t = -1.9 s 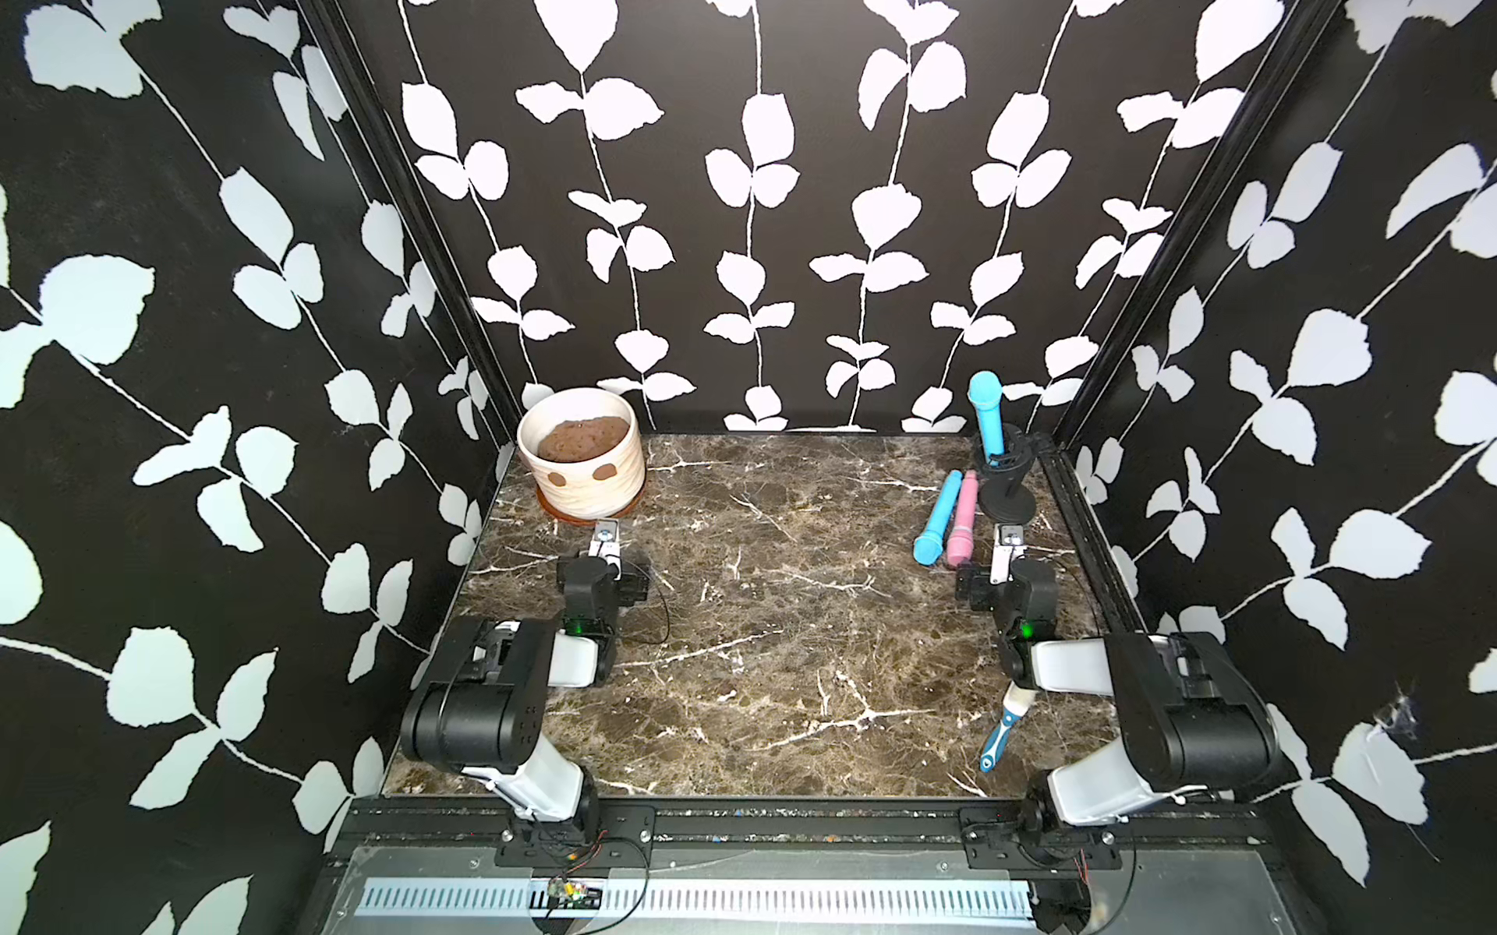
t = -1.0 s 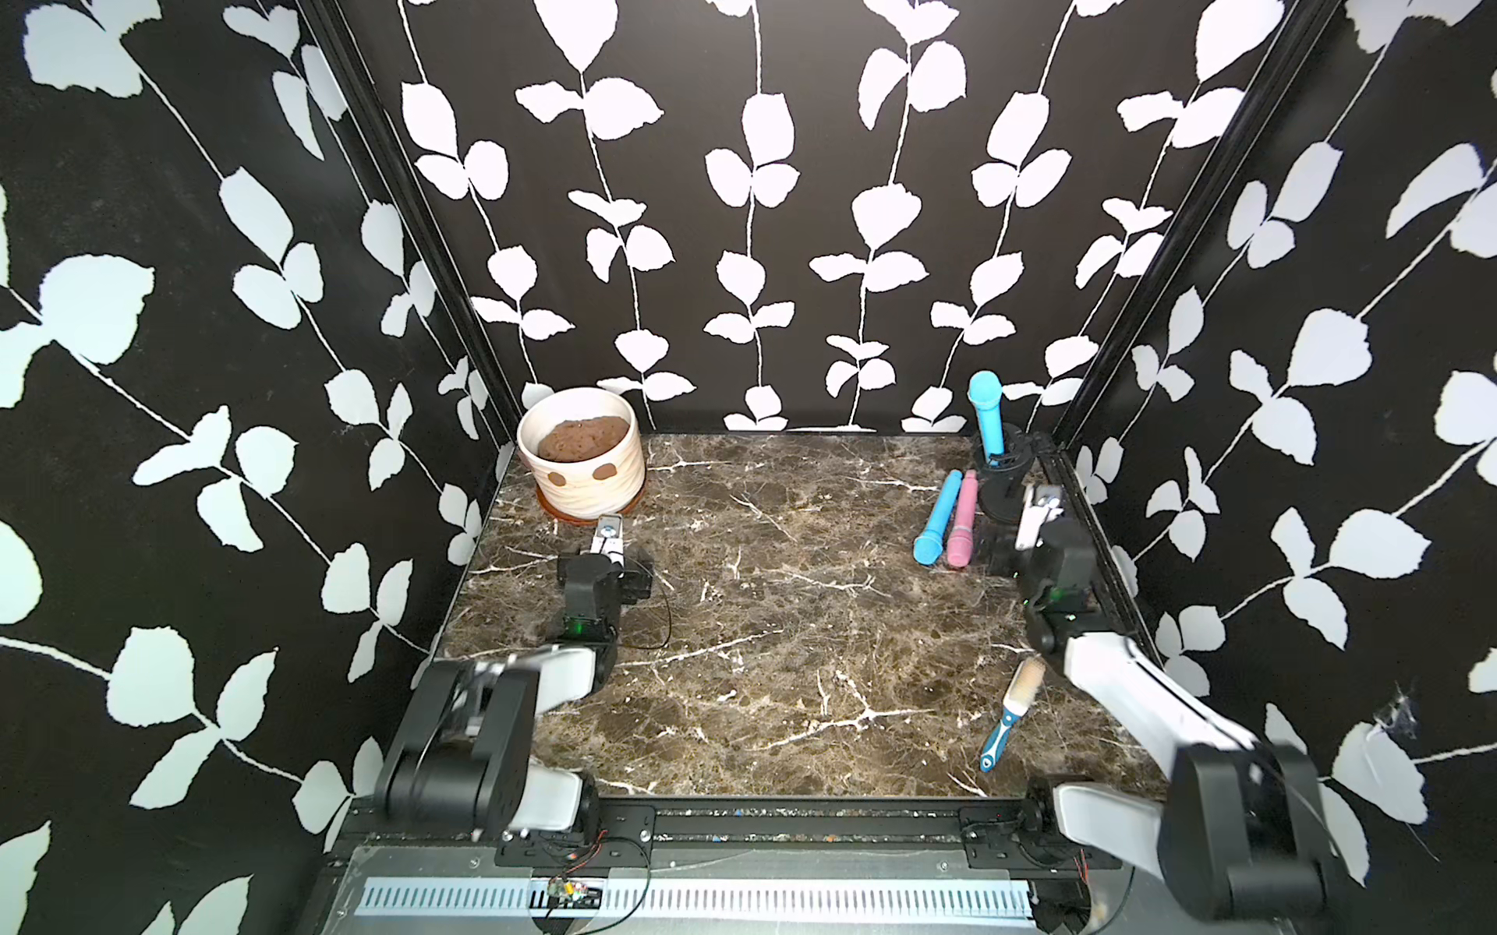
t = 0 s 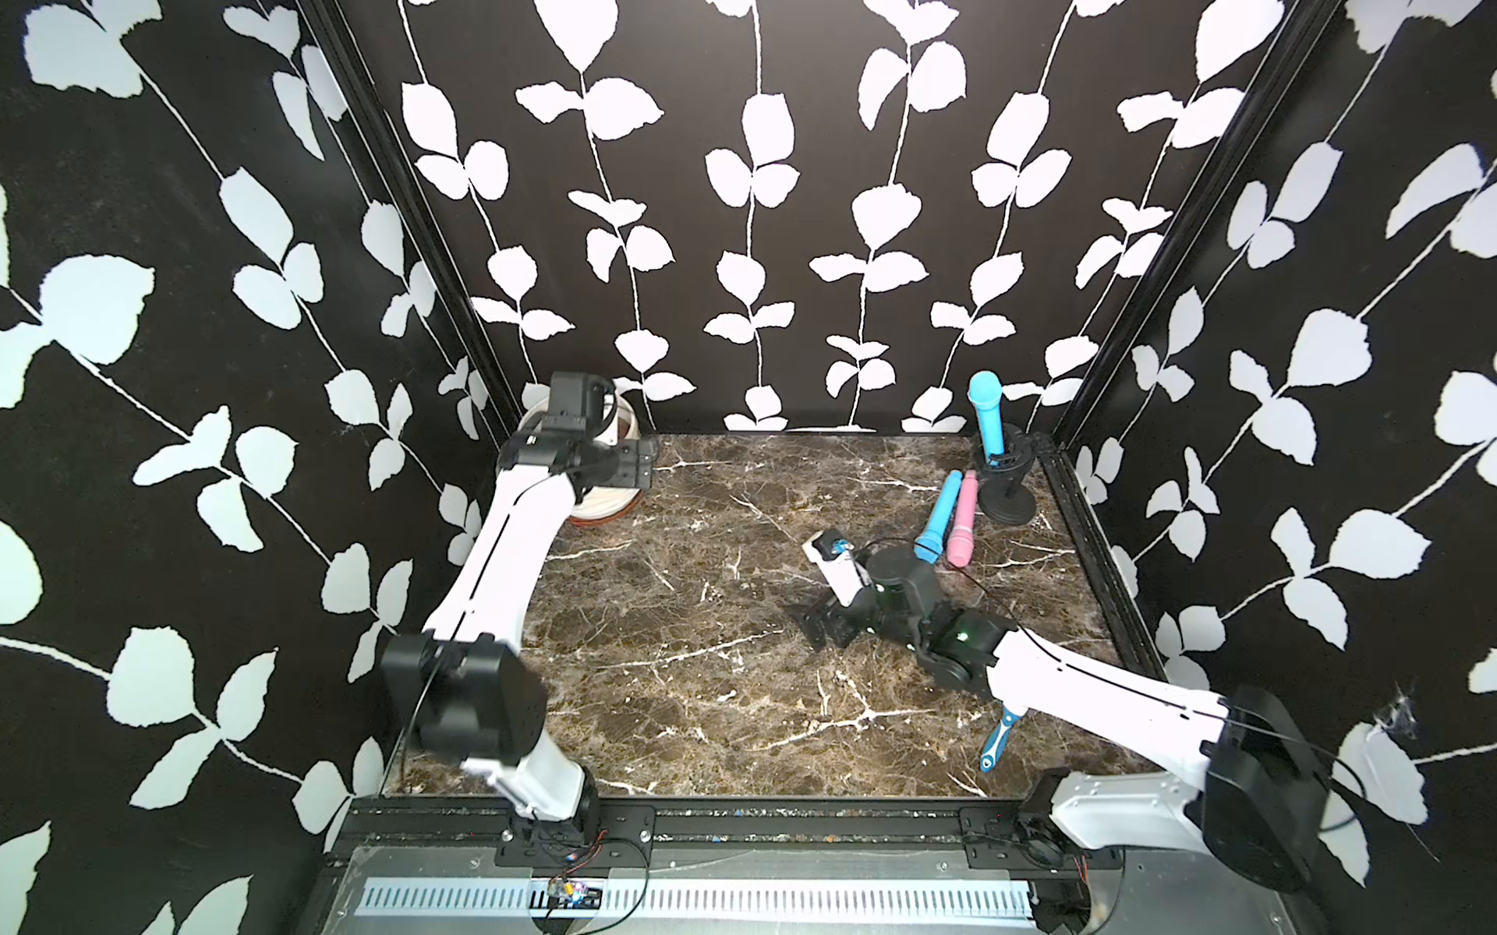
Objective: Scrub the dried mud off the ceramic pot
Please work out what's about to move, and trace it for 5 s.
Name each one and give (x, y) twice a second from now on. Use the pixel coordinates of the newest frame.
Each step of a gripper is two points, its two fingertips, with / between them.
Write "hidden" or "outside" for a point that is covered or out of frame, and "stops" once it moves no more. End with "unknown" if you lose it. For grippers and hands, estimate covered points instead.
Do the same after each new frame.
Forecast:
cream ceramic pot with soil: (582, 453) (582, 453) (582, 453) (580, 455) (595, 458) (670, 475) (724, 492) (768, 509) (796, 520) stops
blue-handled scrub brush: (1013, 713) (1013, 713) (1013, 713) (1013, 713) (1013, 713) (1013, 713) (1013, 713) (1013, 713) (1002, 707) (976, 692) (946, 630)
left gripper: (643, 453)/(655, 463) (629, 451)/(655, 451) (628, 450)/(647, 454) (627, 449)/(639, 456) (634, 453)/(644, 460) (702, 478)/(711, 485) (741, 506)/(751, 513) (769, 533)/(780, 542) (792, 550)/(798, 560) (806, 553)/(800, 563) (830, 563)/(827, 573)
right gripper: (788, 615)/(793, 608) (770, 612)/(772, 605) (762, 607)/(764, 600) (756, 602)/(758, 595) (819, 565)/(821, 554) (936, 571)/(950, 558) (976, 609)/(999, 604) (995, 650)/(1025, 657) (996, 672)/(1027, 684) (973, 663)/(992, 669) (948, 602)/(959, 601)

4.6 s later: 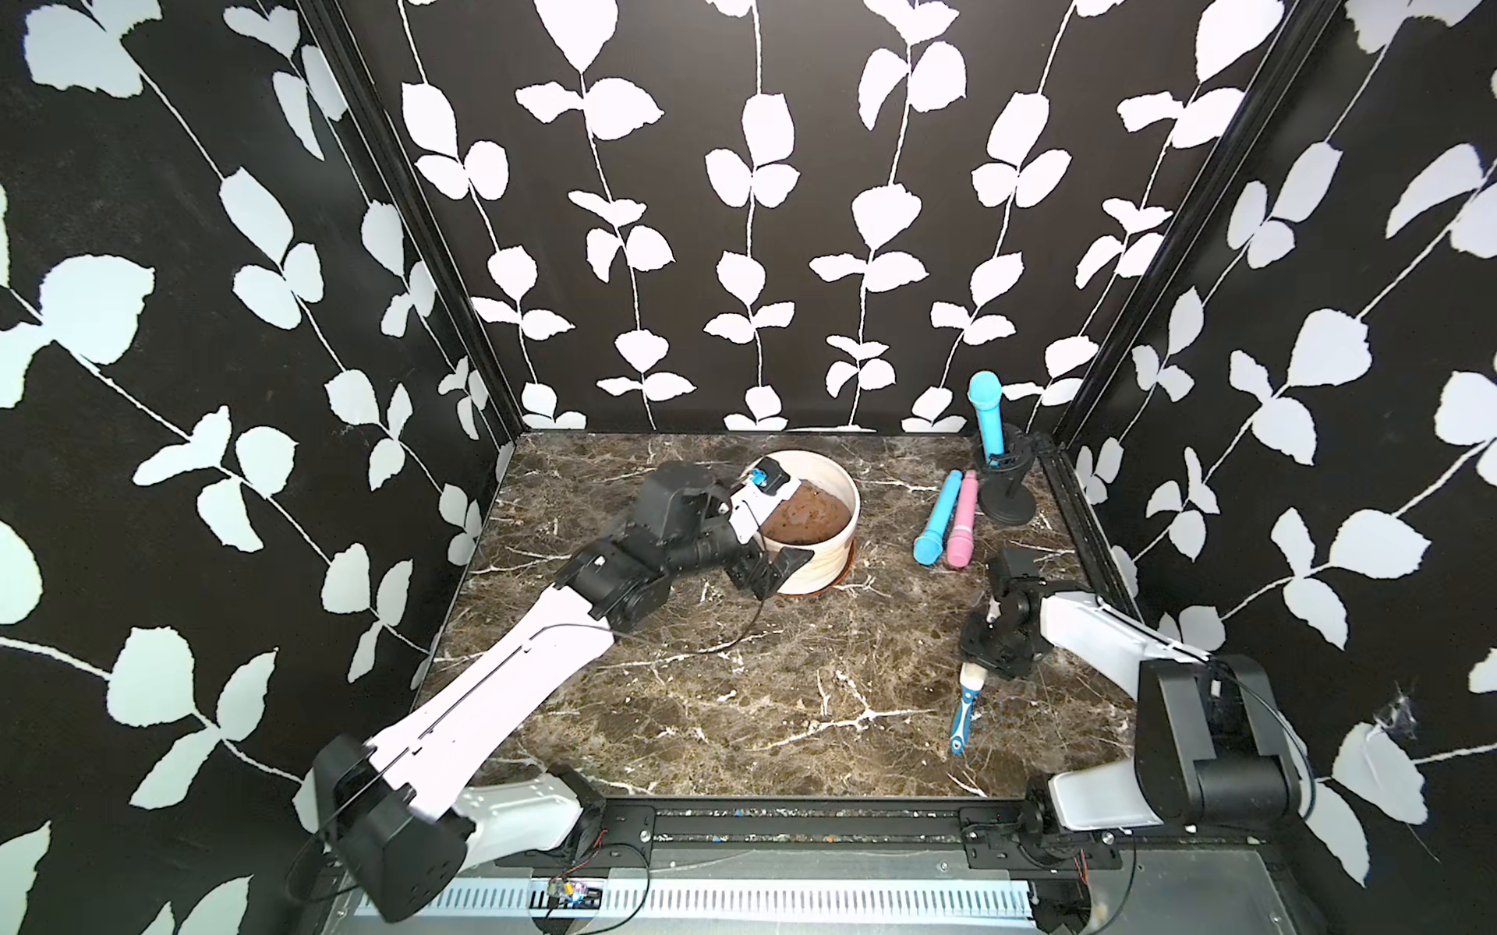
blue-handled scrub brush: (971, 690) (940, 615) (910, 540) (887, 493) (893, 498) (908, 492) (913, 441) (899, 410) (904, 415) (879, 439) (854, 496)
left gripper: (809, 554)/(800, 563) (835, 566)/(833, 575) (861, 577)/(867, 587) (870, 570)/(879, 580) (868, 560)/(876, 570) (873, 542)/(880, 551) (895, 505)/(898, 512) (894, 478)/(896, 485) (898, 483)/(900, 490) (885, 516)/(886, 528) (865, 482)/(865, 502)
right gripper: (968, 662)/(985, 666) (942, 587)/(952, 584) (916, 512)/(920, 503) (894, 465)/(894, 453) (896, 465)/(896, 455) (899, 463)/(900, 453) (891, 454)/(898, 447) (887, 447)/(894, 440) (877, 441)/(886, 434) (860, 469)/(865, 455) (845, 525)/(853, 513)

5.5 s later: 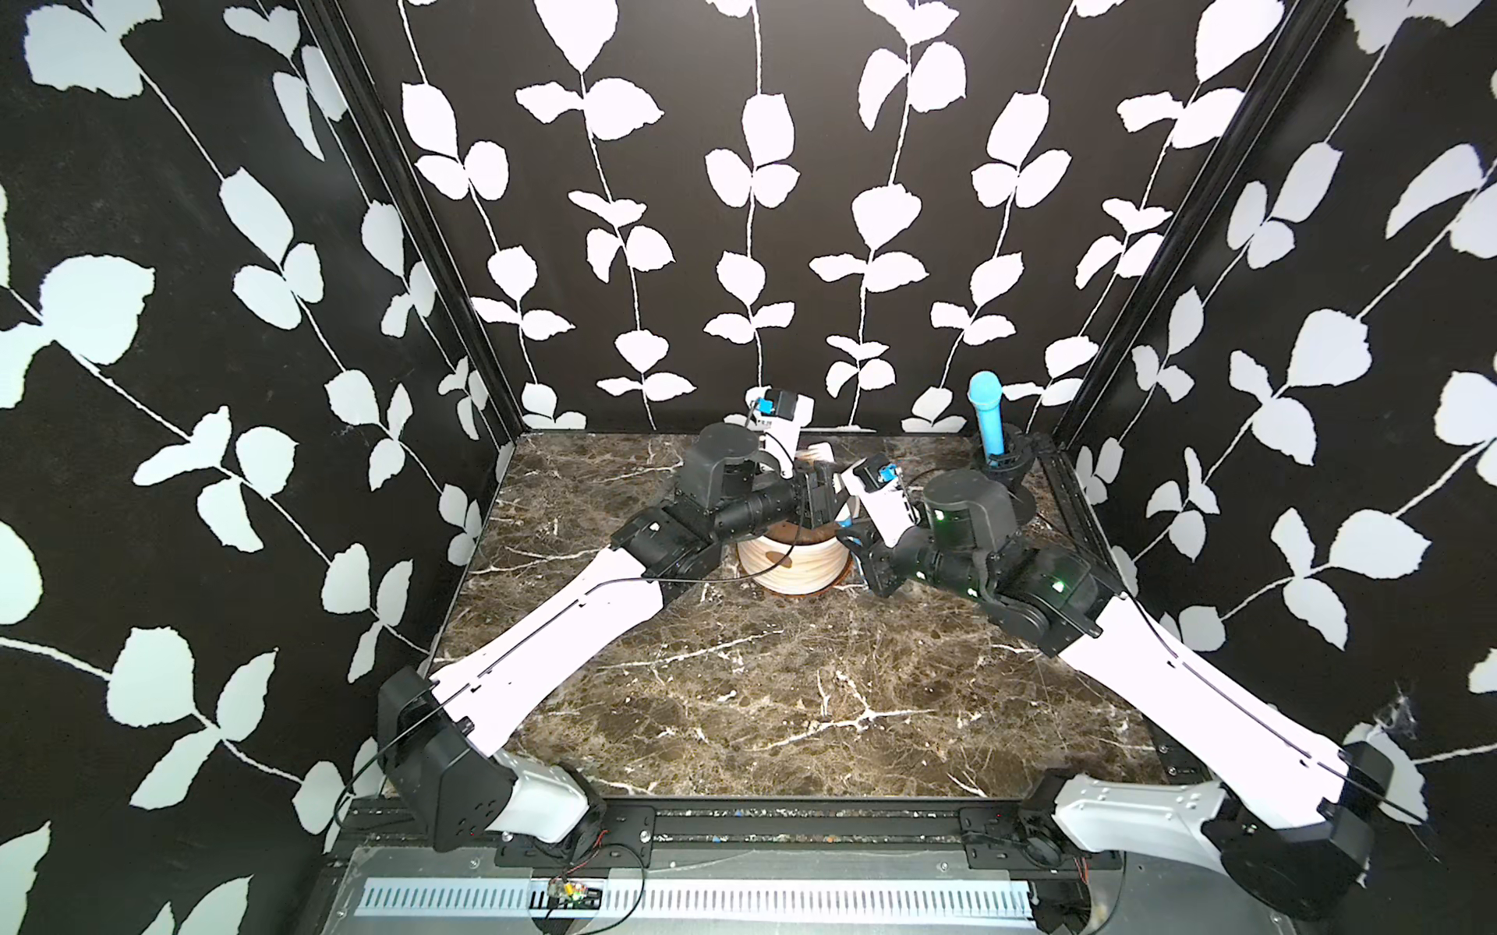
left gripper: (844, 475)/(844, 493) (849, 472)/(849, 484) (830, 465)/(830, 472) (835, 465)/(835, 472) (841, 465)/(841, 472) (840, 472)/(840, 479) (828, 489)/(828, 496) (821, 489)/(821, 496) (819, 477)/(819, 484) (814, 465)/(814, 472) (812, 463)/(812, 470)
right gripper: (837, 540)/(847, 528) (844, 531)/(854, 519) (823, 556)/(833, 545) (840, 542)/(842, 535) (836, 546)/(838, 539) (823, 549)/(828, 540) (826, 552)/(835, 540) (819, 563)/(828, 554) (821, 575)/(823, 566) (809, 521)/(812, 512) (807, 506)/(810, 496)

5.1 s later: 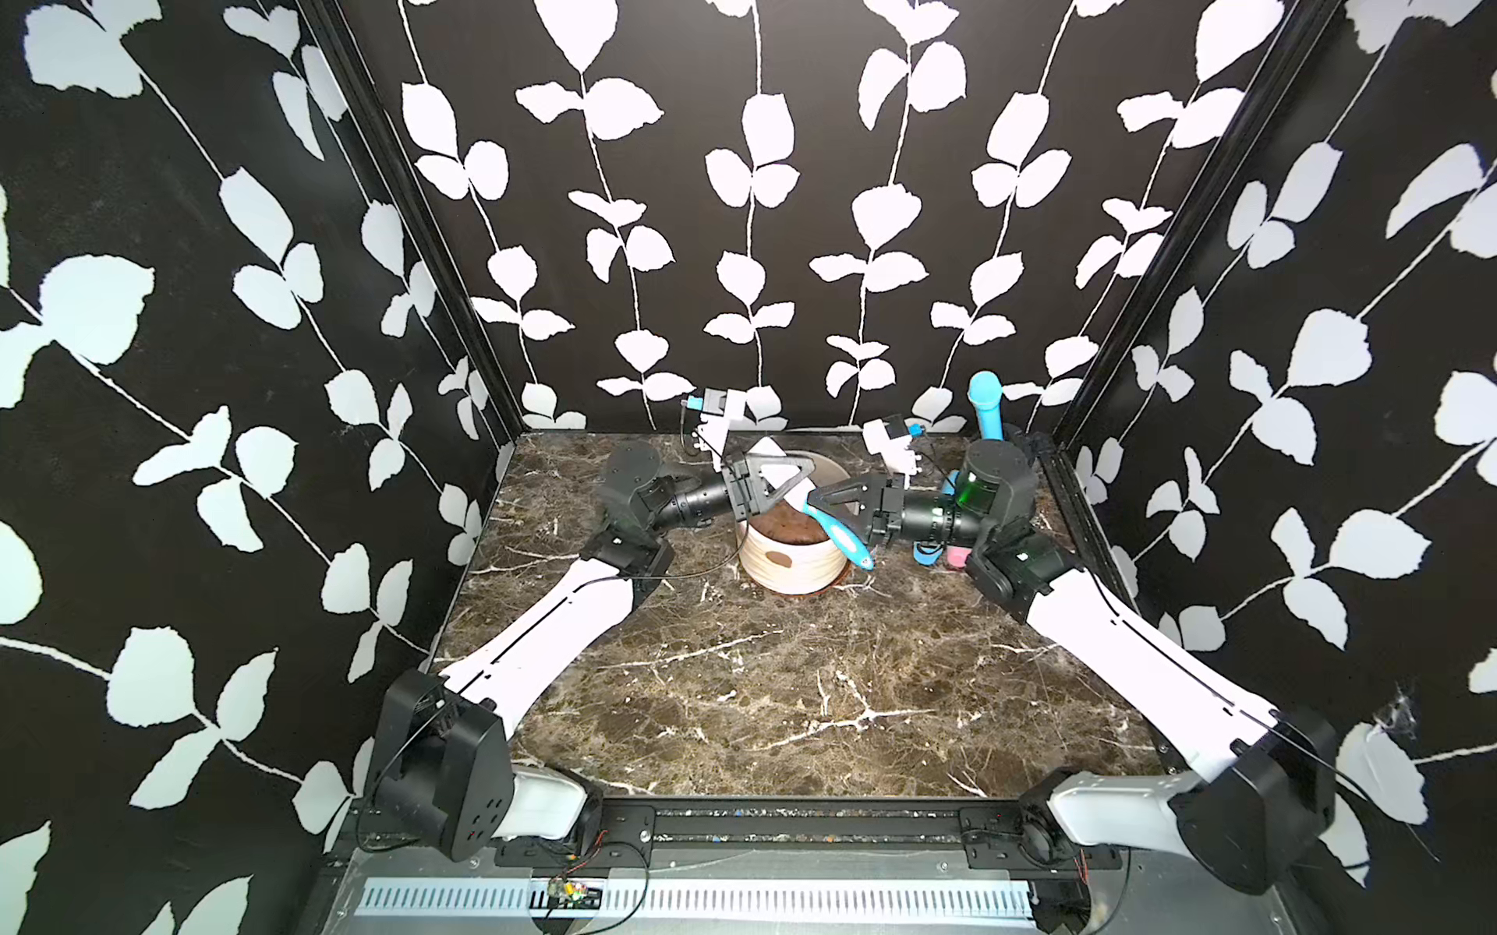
blue-handled scrub brush: (809, 500) (809, 506) (811, 509) (812, 511) (810, 519) (827, 549) (856, 591) (846, 589) (833, 589) (821, 587) (826, 602)
left gripper: (812, 463)/(812, 470) (815, 469)/(815, 476) (816, 470)/(816, 477) (816, 470)/(816, 477) (819, 473)/(819, 480) (781, 496)/(781, 508) (713, 531)/(713, 552) (697, 554)/(697, 572) (706, 561)/(706, 580) stops
right gripper: (807, 503)/(809, 493) (808, 503)/(812, 494) (806, 513)/(810, 503) (805, 517)/(809, 507) (805, 526)/(809, 517) (827, 559)/(833, 550) (863, 603)/(872, 594) (852, 600)/(861, 591) (837, 598)/(844, 589) (826, 596)/(833, 587) (828, 609)/(833, 600)

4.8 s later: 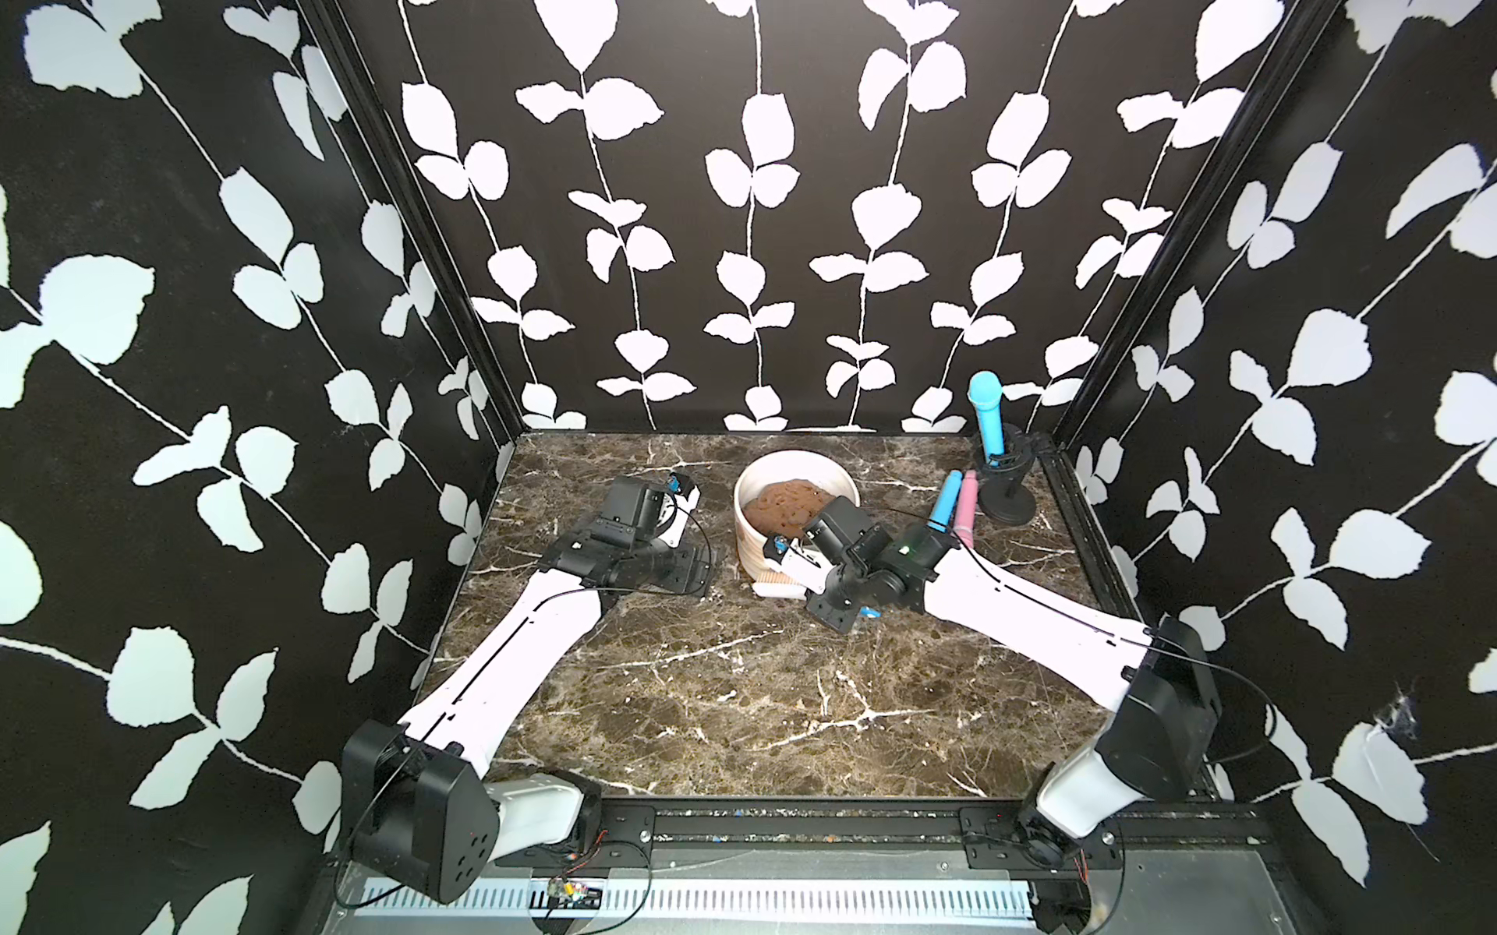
blue-handled scrub brush: (814, 598) (844, 608) (821, 588) (814, 588) (811, 618) (803, 658) (808, 686) (809, 667) (835, 611) (901, 543) (897, 529)
left gripper: (706, 563)/(706, 582) (706, 563)/(706, 582) (706, 563)/(706, 582) (706, 563)/(706, 582) (706, 563)/(706, 582) (706, 563)/(706, 582) (706, 563)/(706, 582) (717, 568)/(711, 588) (730, 563)/(719, 586) (768, 549)/(756, 567) (754, 537)/(748, 553)
right gripper: (816, 605)/(821, 596) (844, 615)/(851, 605) (824, 598)/(831, 589) (818, 598)/(826, 589) (815, 627)/(822, 617) (808, 666)/(813, 655) (814, 693)/(816, 681) (811, 674)/(816, 662) (838, 622)/(846, 611) (903, 560)/(914, 552) (897, 546)/(908, 539)

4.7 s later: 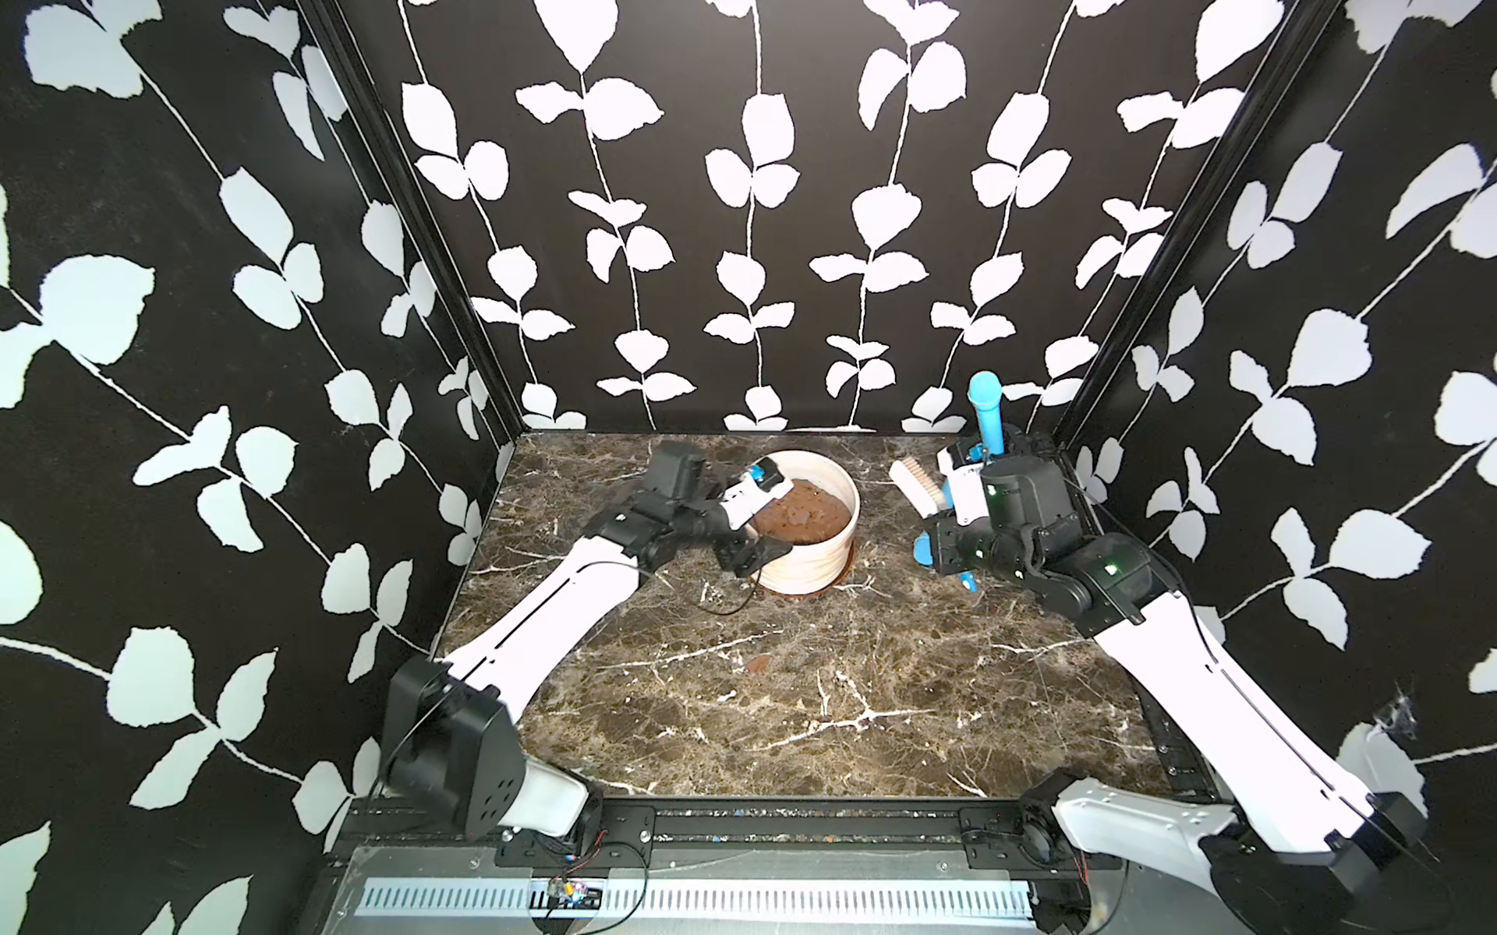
blue-handled scrub brush: (933, 519) (872, 535) (811, 551) (769, 558) (757, 552) (744, 545) (739, 546) (764, 575) (804, 616) (841, 580) (934, 526)
left gripper: (791, 542)/(779, 556) (730, 534)/(727, 551) (670, 526)/(675, 546) (631, 526)/(641, 547) (624, 538)/(634, 557) (618, 549)/(627, 568) (615, 554)/(625, 573) (615, 554)/(625, 573) (633, 549)/(641, 568) (685, 545)/(684, 565) (757, 570)/(750, 586)
right gripper: (933, 538)/(945, 531) (872, 552)/(884, 545) (811, 566)/(823, 559) (769, 572)/(780, 566) (754, 566)/(766, 560) (740, 559)/(752, 554) (734, 560)/(746, 555) (763, 589)/(774, 583) (804, 626)/(815, 617) (843, 592)/(853, 583) (934, 542)/(946, 535)

